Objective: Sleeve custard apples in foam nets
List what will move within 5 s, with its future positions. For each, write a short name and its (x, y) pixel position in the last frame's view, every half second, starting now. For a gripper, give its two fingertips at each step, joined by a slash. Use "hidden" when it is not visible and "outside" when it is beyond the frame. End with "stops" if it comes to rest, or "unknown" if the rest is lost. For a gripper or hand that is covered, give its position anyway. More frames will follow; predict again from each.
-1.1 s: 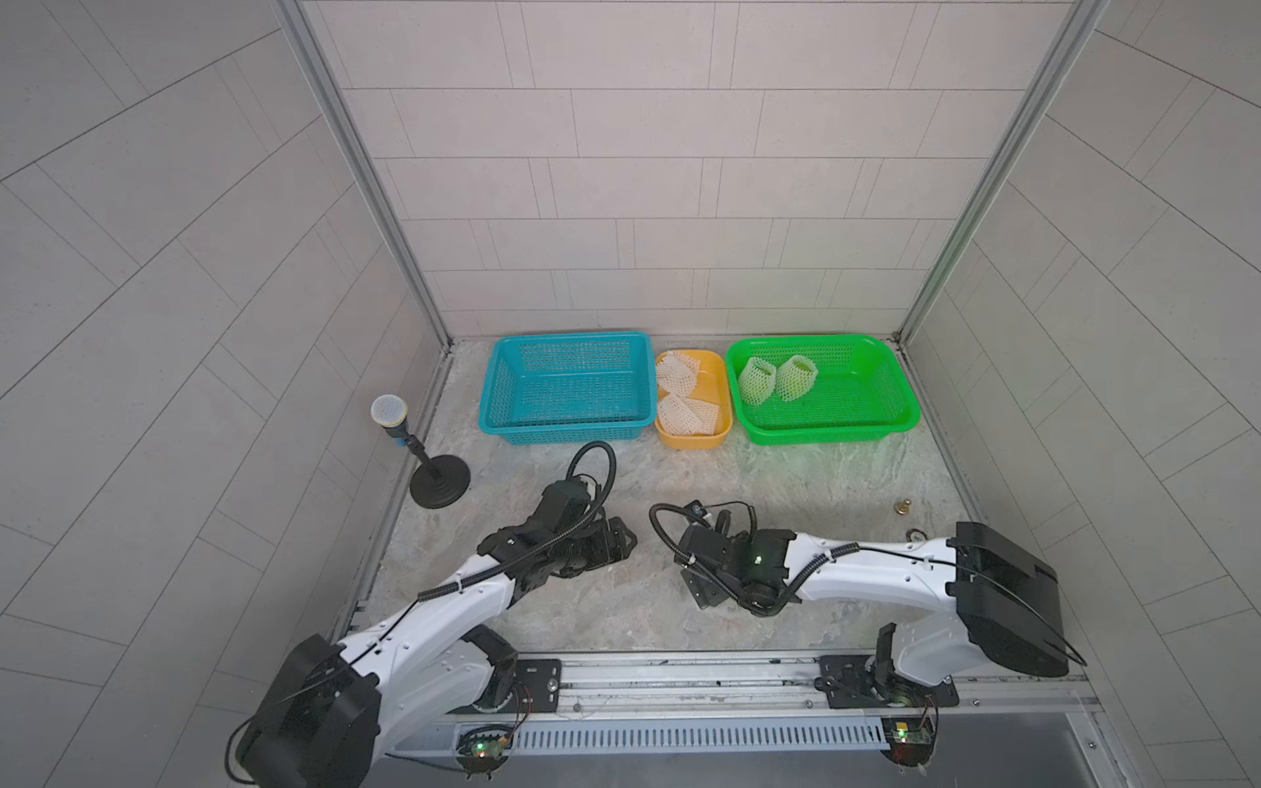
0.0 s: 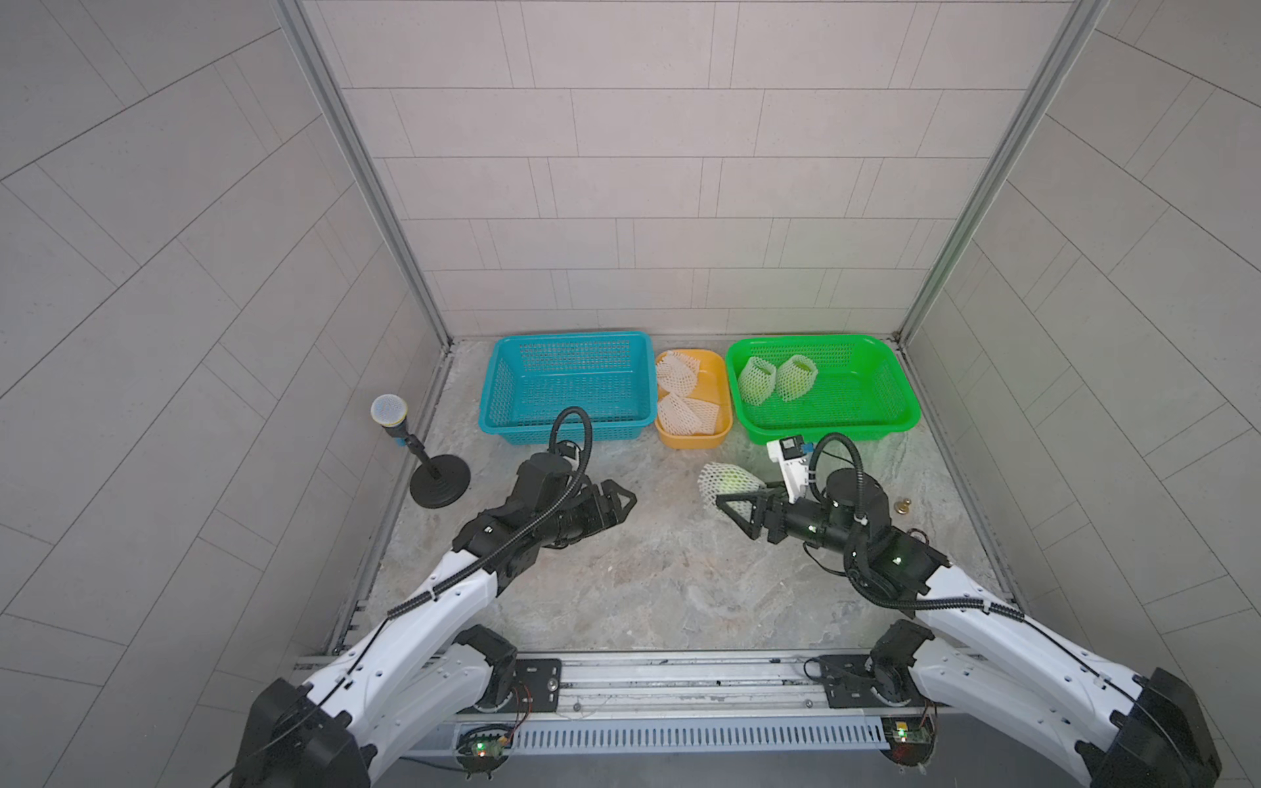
custard apple in white foam net: (731, 487) (719, 486) (715, 489) (716, 487) (717, 485) (720, 480) (724, 471) (729, 463) (765, 425) (802, 384) (794, 395)
left gripper: (636, 494)/(634, 500) (654, 462)/(653, 466) (684, 461)/(684, 465) (687, 468)/(687, 472) (690, 476)/(690, 480) (682, 477)/(682, 481) (666, 475)/(666, 479) (650, 473)/(650, 477) stops
right gripper: (715, 500)/(741, 485) (710, 502)/(733, 479) (705, 506)/(729, 481) (707, 504)/(730, 478) (709, 501)/(731, 476) (712, 495)/(734, 471) (717, 486)/(739, 464) (721, 477)/(745, 457) (755, 429)/(779, 416) (790, 380)/(814, 372) (779, 393)/(801, 382)

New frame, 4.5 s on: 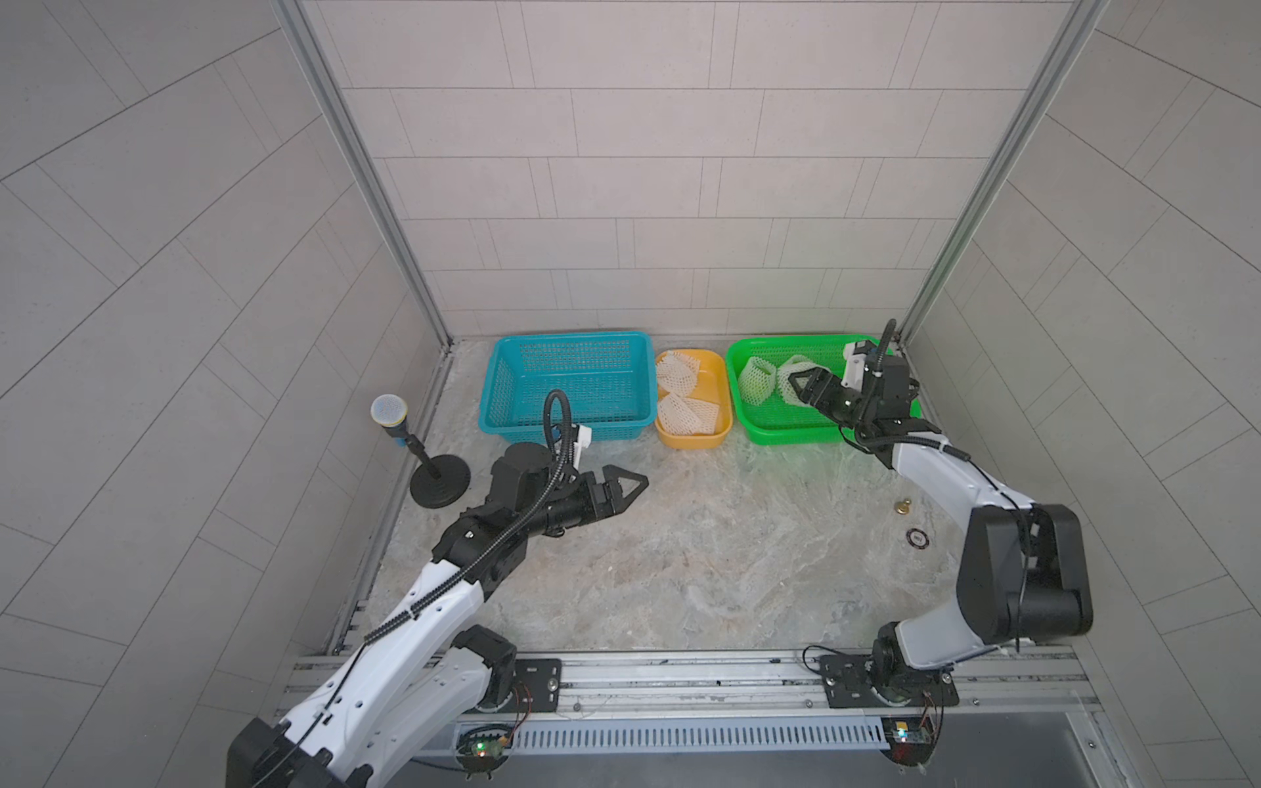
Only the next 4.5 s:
custard apple in white foam net: (802, 384) (794, 395) (785, 405) stops
left gripper: (648, 477)/(648, 483) (648, 479)/(648, 485) (648, 482)/(648, 488) (648, 483)/(648, 489) (646, 484)/(646, 489) (627, 469)/(625, 474) (581, 455)/(583, 460) (534, 445)/(540, 448) (512, 444)/(520, 446) (520, 447)/(528, 449)
right gripper: (790, 380)/(814, 372) (779, 393)/(801, 382) (767, 405)/(789, 392) (764, 407)/(785, 393) (773, 399)/(790, 385) (761, 424)/(779, 412) (783, 446)/(806, 435) (813, 464)/(840, 455) (824, 476)/(854, 470) (812, 479)/(843, 473)

